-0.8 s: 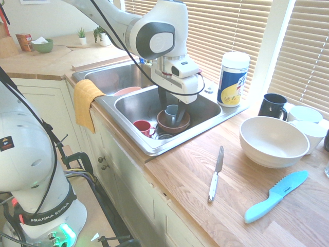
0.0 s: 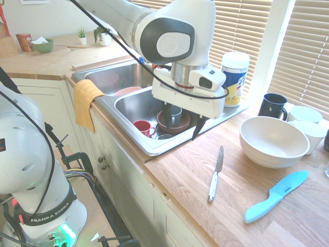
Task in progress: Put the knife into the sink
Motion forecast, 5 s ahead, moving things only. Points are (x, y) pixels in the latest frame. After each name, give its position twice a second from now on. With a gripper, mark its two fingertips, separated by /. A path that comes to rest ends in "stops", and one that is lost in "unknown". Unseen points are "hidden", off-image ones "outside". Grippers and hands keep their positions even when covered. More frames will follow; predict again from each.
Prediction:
white-handled table knife: (216, 173) (216, 173) (216, 173) (216, 173) (216, 173) (216, 173) (217, 173) (219, 170) (212, 148) (206, 125) (189, 107)
gripper: (194, 139)/(172, 129) (209, 166)/(184, 153) (219, 178)/(193, 165) (229, 188)/(202, 174) (229, 193)/(201, 179) (228, 195)/(201, 181) (222, 191)/(203, 182) (216, 188)/(209, 184) (214, 181)/(212, 180) (208, 143)/(207, 142) (180, 113)/(179, 112)

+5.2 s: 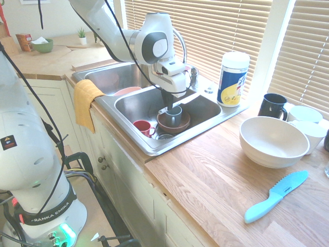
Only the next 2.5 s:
white-handled table knife: (179, 102) (174, 116) (178, 128) hidden hidden hidden
gripper: (172, 110)/(171, 110) (167, 122)/(166, 121) (170, 136)/(170, 135) (173, 142)/(172, 141) (174, 143)/(174, 143) (177, 145)/(173, 141)

